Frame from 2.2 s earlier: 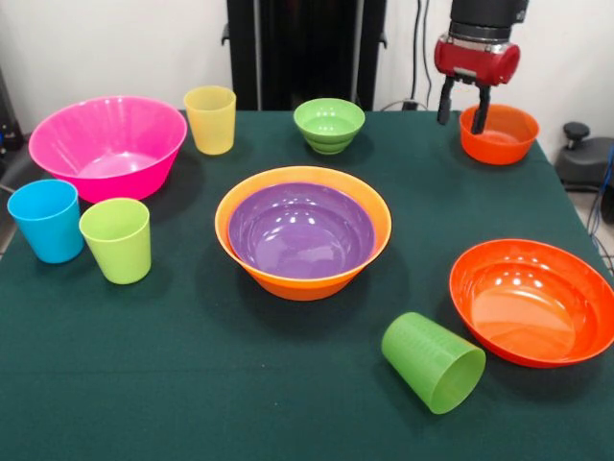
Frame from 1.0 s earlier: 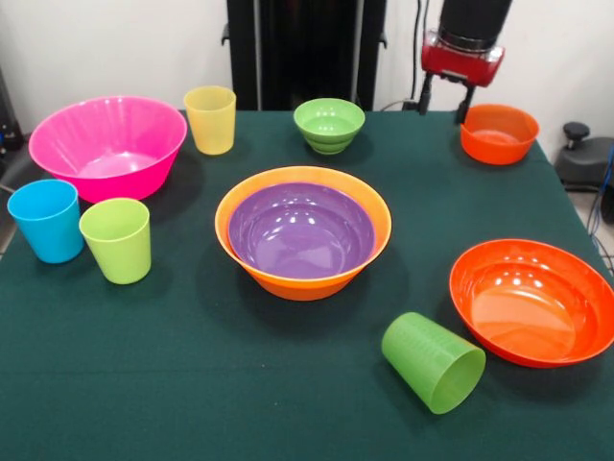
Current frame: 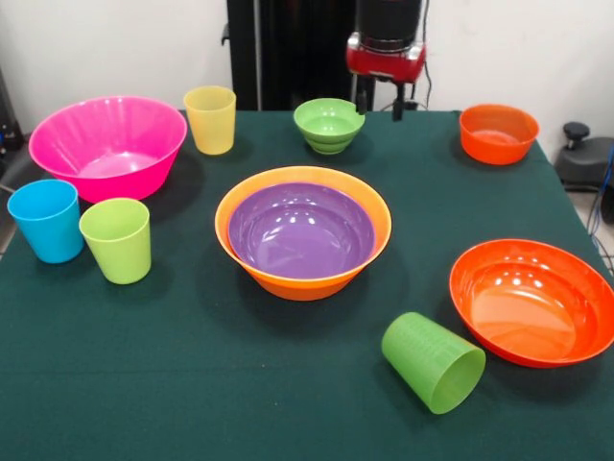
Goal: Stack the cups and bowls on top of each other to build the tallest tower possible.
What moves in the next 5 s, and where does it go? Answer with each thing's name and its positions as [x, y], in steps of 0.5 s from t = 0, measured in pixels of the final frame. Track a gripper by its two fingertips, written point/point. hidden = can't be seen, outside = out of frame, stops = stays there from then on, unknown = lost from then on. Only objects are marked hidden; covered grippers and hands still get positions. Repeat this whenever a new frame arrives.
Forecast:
small green bowl: [329, 125] [329, 125] [329, 125] [329, 125] [329, 125] [329, 125] [329, 125] [329, 124] [324, 121] [317, 123] [317, 123]
gripper: [397, 119]/[370, 114] [426, 116]/[400, 115] [411, 110]/[386, 109] [384, 90]/[358, 86] [384, 89]/[357, 82] [388, 118]/[360, 111] [370, 138]/[343, 131] [358, 145]/[332, 139] [372, 146]/[345, 142] [383, 141]/[356, 137] [384, 131]/[357, 127]

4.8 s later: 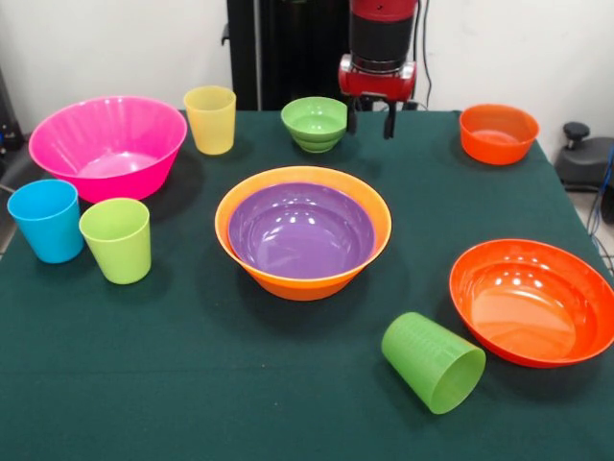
small green bowl: [317, 123] [317, 123] [317, 123] [321, 122] [338, 107] [326, 108] [310, 114] [310, 114] [317, 117] stops
gripper: [385, 137]/[358, 133] [378, 124]/[351, 121] [367, 120]/[341, 118] [378, 123]/[353, 123] [366, 116]/[342, 116] [355, 119]/[331, 119] [344, 124]/[320, 121] [352, 130]/[328, 126] [369, 142]/[345, 138] [373, 146]/[348, 143] [373, 148]/[347, 144]

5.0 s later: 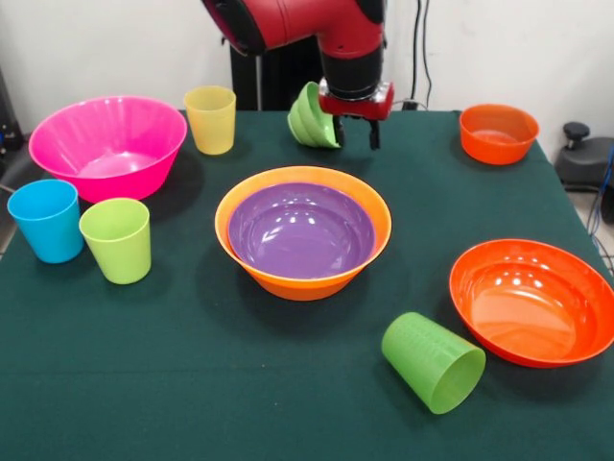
small green bowl: [318, 116] [317, 119] [304, 125] [309, 124] [310, 119] [303, 113] [296, 104] [289, 103] stops
gripper: [372, 148]/[347, 145] [356, 152]/[332, 148] [339, 149]/[315, 147] [343, 146]/[318, 146] [343, 141]/[318, 140] [335, 136]/[311, 135] [330, 126]/[306, 125] [328, 115]/[305, 114] [326, 108]/[302, 107] [326, 107]/[302, 106] [319, 105]/[296, 104]

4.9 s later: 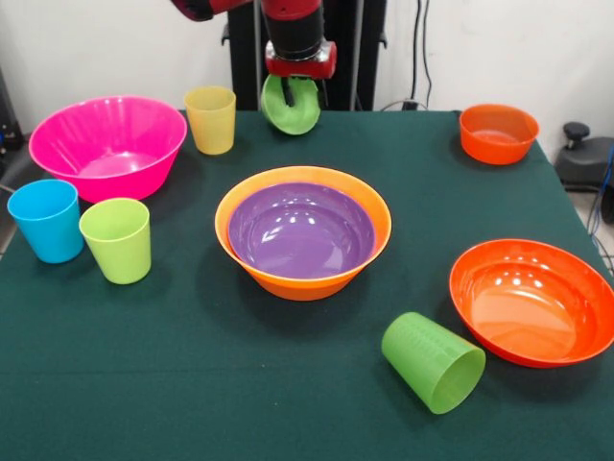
small green bowl: [291, 102] [287, 93] [285, 90] [284, 90] [282, 92] [281, 95] [282, 95] [283, 96] [285, 101] [285, 111] [287, 117]
gripper: [321, 107]/[298, 105] [314, 102]/[291, 100] [311, 92]/[288, 92] [309, 91]/[286, 91] [305, 92]/[282, 92] [298, 102]/[274, 103] [299, 102]/[275, 103] [299, 102]/[275, 103] [299, 106]/[275, 108] [300, 126]/[276, 128] [302, 128]/[278, 131]

